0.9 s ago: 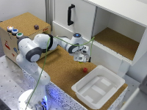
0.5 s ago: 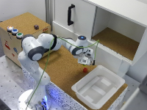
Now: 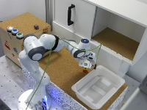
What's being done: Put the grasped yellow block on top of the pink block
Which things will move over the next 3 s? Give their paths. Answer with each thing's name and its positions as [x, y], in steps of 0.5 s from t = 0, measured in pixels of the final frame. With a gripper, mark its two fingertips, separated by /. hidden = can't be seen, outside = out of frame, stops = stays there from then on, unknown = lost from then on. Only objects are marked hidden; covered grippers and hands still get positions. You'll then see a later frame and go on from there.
gripper: [88, 65]/[85, 65] [88, 66]/[85, 65] [87, 65]/[84, 65] [87, 66]/[84, 65] [90, 65]/[83, 63] [91, 59]/[83, 57] [90, 58]/[82, 56]

